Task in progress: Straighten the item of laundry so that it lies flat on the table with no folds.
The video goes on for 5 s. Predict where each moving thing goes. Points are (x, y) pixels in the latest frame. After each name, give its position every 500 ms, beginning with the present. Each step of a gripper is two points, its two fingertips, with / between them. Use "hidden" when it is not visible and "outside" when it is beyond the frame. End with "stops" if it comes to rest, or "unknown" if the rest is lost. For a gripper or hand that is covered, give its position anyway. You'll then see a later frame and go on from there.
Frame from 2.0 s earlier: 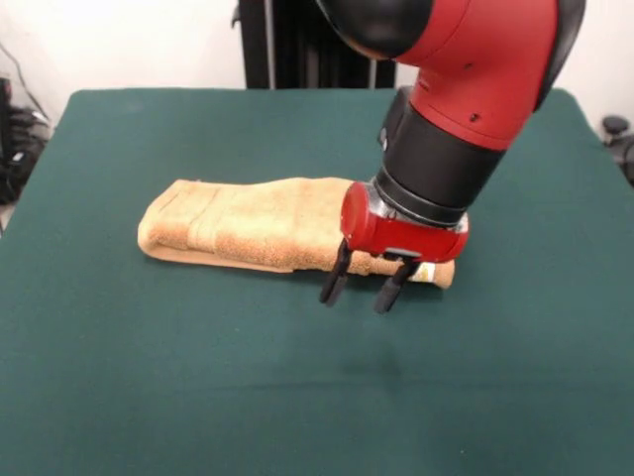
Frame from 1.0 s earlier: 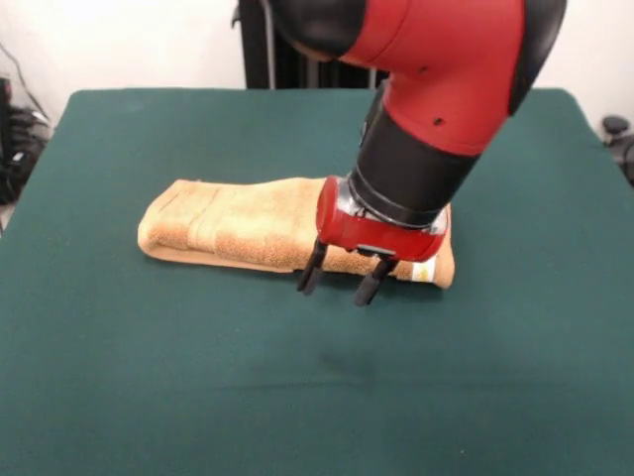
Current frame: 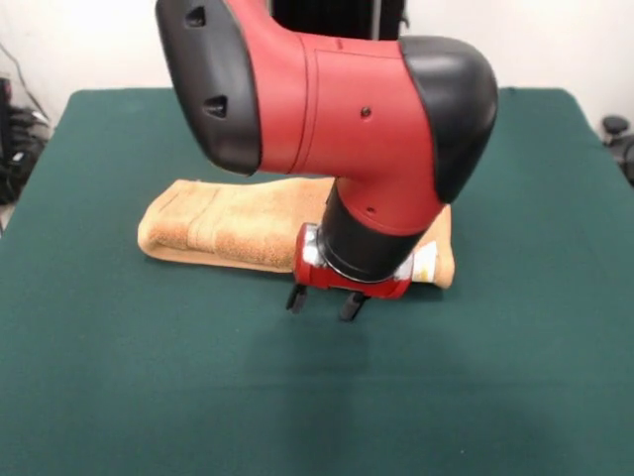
orange towel: (298, 229) (298, 229) (298, 229) (298, 229) (298, 229) (299, 228) (317, 210) (320, 194) stops
gripper: (344, 317)/(305, 310) (344, 317)/(306, 308) (347, 314)/(309, 304) (351, 310)/(315, 299) (369, 303)/(333, 293) (387, 282)/(352, 273) (423, 236)/(388, 231) (431, 201)/(398, 198) (389, 216)/(357, 211) (384, 224)/(354, 220) (374, 227)/(343, 222)

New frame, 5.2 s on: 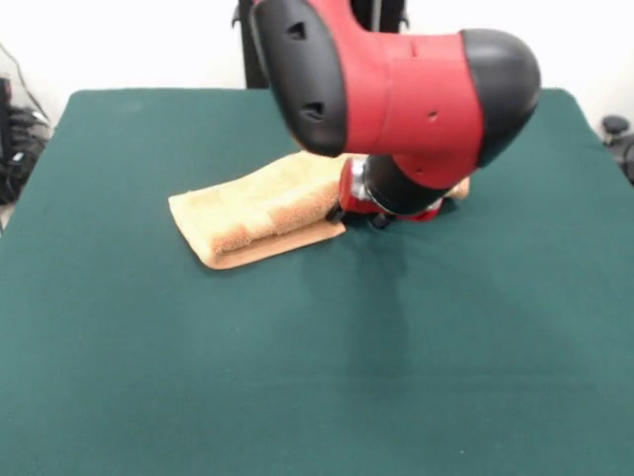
orange towel: (317, 194) (314, 192) (299, 187) (282, 177) (274, 162) (275, 152) (279, 150) (286, 147) (300, 144) (325, 140) (349, 137)
gripper: (373, 227)/(341, 222) (361, 224)/(328, 218) (310, 220)/(277, 211) (267, 207)/(233, 195) (258, 159)/(225, 146) (261, 136)/(228, 124) (264, 145)/(232, 133) (280, 129)/(249, 118) (300, 126)/(269, 116) (337, 123)/(305, 115) (377, 109)/(343, 102)

